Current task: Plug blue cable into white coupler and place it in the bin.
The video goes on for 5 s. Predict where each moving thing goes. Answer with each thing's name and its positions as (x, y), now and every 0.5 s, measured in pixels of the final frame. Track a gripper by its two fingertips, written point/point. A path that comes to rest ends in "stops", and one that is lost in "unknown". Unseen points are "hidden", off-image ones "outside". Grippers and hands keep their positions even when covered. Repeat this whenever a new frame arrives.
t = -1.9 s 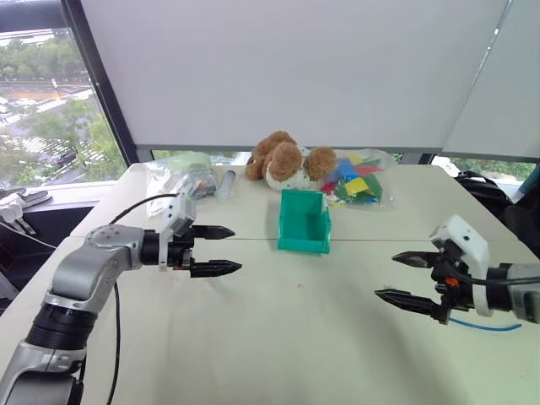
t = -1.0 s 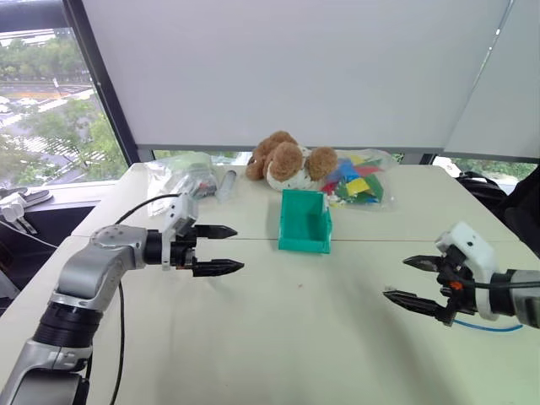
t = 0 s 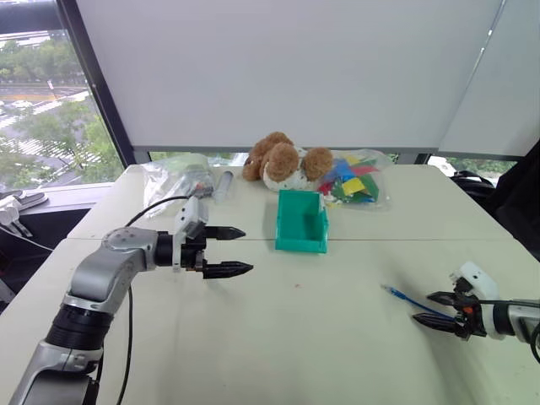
blue network cable: (451, 316) (415, 305) (360, 306) (332, 310) (332, 310) (332, 310) (335, 287) (342, 244) (349, 218) (352, 213) (358, 199)
left gripper: (246, 235)/(254, 267) (248, 231)/(255, 264) (251, 236)/(258, 269) (258, 255)/(264, 287) (271, 279)/(274, 305) (284, 303)/(284, 323) (290, 293)/(289, 300) (295, 257)/(294, 264) (298, 235)/(297, 242) (297, 231)/(297, 243) (282, 224)/(291, 258)
right gripper: (426, 297)/(412, 316) (383, 296)/(380, 305) (332, 305)/(332, 310) (313, 306)/(313, 317) (325, 291)/(324, 317) (337, 276)/(335, 317) (327, 262)/(326, 295) (305, 245)/(306, 261) (290, 231)/(292, 236) (290, 227)/(292, 233) (292, 226)/(293, 231)

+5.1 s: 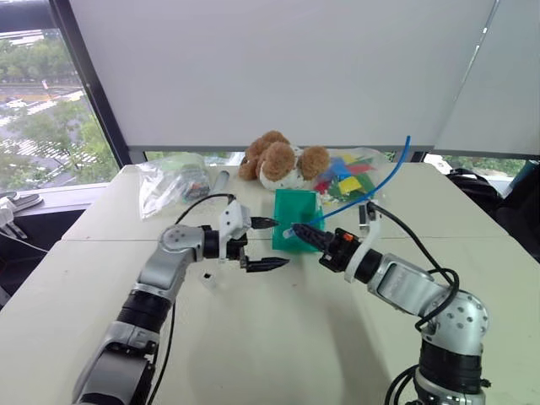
blue network cable: (359, 196) (328, 187) (324, 188) (323, 192) (323, 199) (293, 244) (285, 262) (284, 267) (276, 279) stops
white coupler: (211, 279) (211, 279) (211, 279) (209, 280) (249, 284) (294, 308) stops
left gripper: (279, 223)/(289, 261) (212, 238)/(214, 267) (211, 270)/(211, 300) (217, 279)/(218, 291) (256, 283)/(257, 294) (300, 309)/(300, 321) stops
right gripper: (292, 225)/(294, 230) (275, 246)/(277, 251) (273, 249)/(274, 254) (273, 252)/(275, 256) (294, 257)/(294, 262) (290, 280)/(290, 287) (285, 293)/(287, 299) (287, 295)/(289, 301) (285, 296)/(286, 303) (287, 299)/(289, 306) (289, 300)/(290, 307)

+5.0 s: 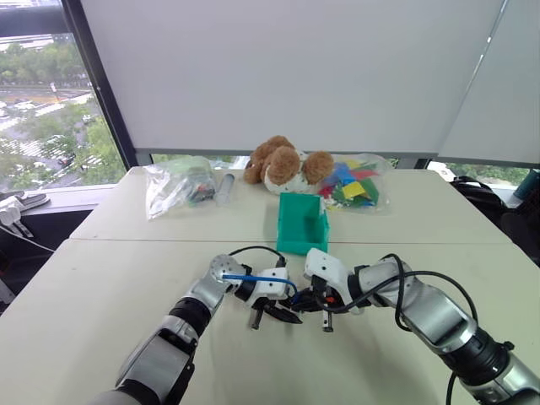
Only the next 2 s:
blue network cable: (273, 283) (283, 263) (304, 150) (279, 186) (260, 208)
white coupler: (295, 311) (294, 313) (297, 208) (298, 224) (304, 224)
left gripper: (303, 311)/(303, 323) (274, 271)/(274, 306) (242, 246)/(253, 274) (239, 244)/(252, 271) (235, 242)/(250, 268)
right gripper: (289, 300)/(290, 307) (291, 296)/(290, 303) (298, 196)/(300, 201) (303, 196)/(297, 206) (321, 170)/(301, 188)

